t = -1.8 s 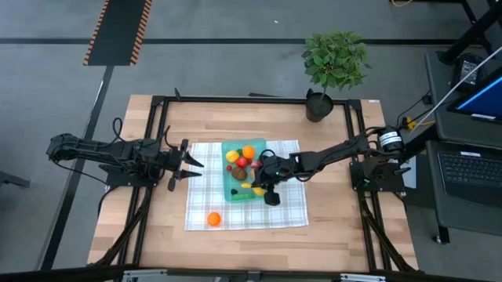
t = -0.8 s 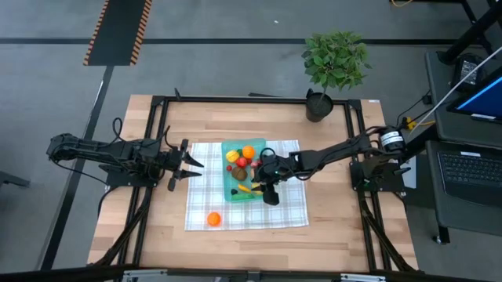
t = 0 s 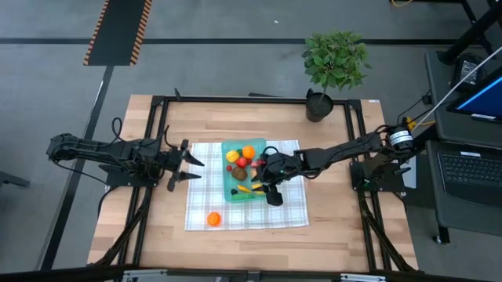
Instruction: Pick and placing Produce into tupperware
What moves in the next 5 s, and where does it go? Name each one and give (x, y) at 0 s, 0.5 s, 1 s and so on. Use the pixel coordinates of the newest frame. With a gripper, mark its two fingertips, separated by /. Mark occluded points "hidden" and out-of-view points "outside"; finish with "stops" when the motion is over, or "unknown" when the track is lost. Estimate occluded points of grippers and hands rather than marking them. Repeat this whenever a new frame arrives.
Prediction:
robot's left gripper: (204, 166)/(202, 176) (204, 165)/(198, 184) (203, 175)/(197, 194) (205, 185)/(201, 204) (208, 200)/(206, 221) (211, 209)/(210, 229) (212, 210)/(211, 231) (213, 208)/(213, 229) stops
robot's right gripper: (254, 190)/(253, 182) (254, 191)/(253, 183) (256, 194)/(254, 186) (272, 188)/(270, 179) (277, 192)/(274, 183) (282, 205)/(278, 196) (287, 215)/(282, 206) stops

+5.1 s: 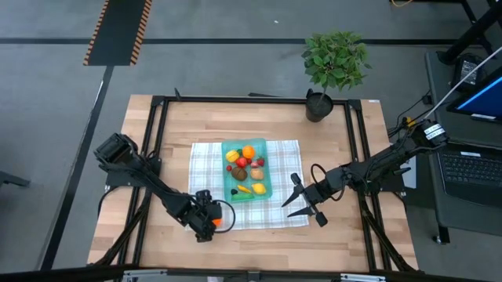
orange fruit: (215, 219) (215, 220) (214, 220) (212, 218) (210, 216) (208, 209) (210, 201) (216, 200) (215, 196) (221, 174) (225, 167)
robot's left gripper: (214, 207)/(215, 226) (215, 211)/(216, 230) (215, 209)/(216, 227) (215, 212)/(215, 224) (211, 211)/(211, 224) (208, 205)/(207, 218) (215, 194)/(214, 208) (221, 193)/(219, 208) (221, 191)/(218, 205) (225, 169)/(226, 183) (229, 161)/(230, 174)

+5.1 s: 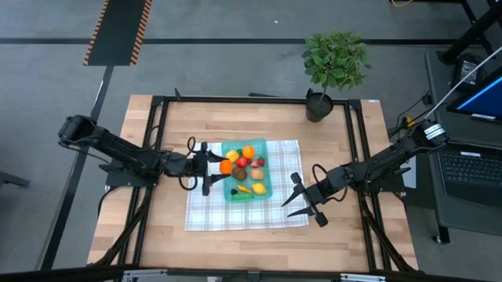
orange fruit: (226, 167) (231, 167) (234, 167) (232, 169) (231, 171) (233, 177) (232, 181) stops
robot's left gripper: (230, 161)/(231, 174) (235, 160)/(236, 173) (237, 162)/(237, 174) (233, 164)/(233, 177) (233, 165)/(233, 178) (235, 172)/(234, 184) (234, 176)/(233, 188) (234, 177)/(233, 192) (240, 177)/(237, 194) (217, 167)/(212, 185) (201, 160)/(196, 178)
robot's right gripper: (287, 216)/(282, 207) (287, 217)/(282, 207) (287, 217)/(282, 208) (287, 217)/(282, 208) (287, 217)/(282, 208) (287, 217)/(282, 208) (287, 217)/(282, 208) (287, 217)/(282, 208) (288, 216)/(282, 207) (292, 198)/(288, 188) (301, 177)/(298, 168)

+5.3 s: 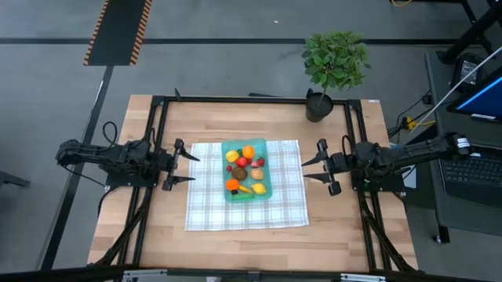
robot's right gripper: (304, 175)/(301, 166) (306, 179)/(303, 170) (306, 179)/(304, 170) (306, 180)/(304, 170) (310, 177)/(308, 168) (315, 165)/(314, 156) stops

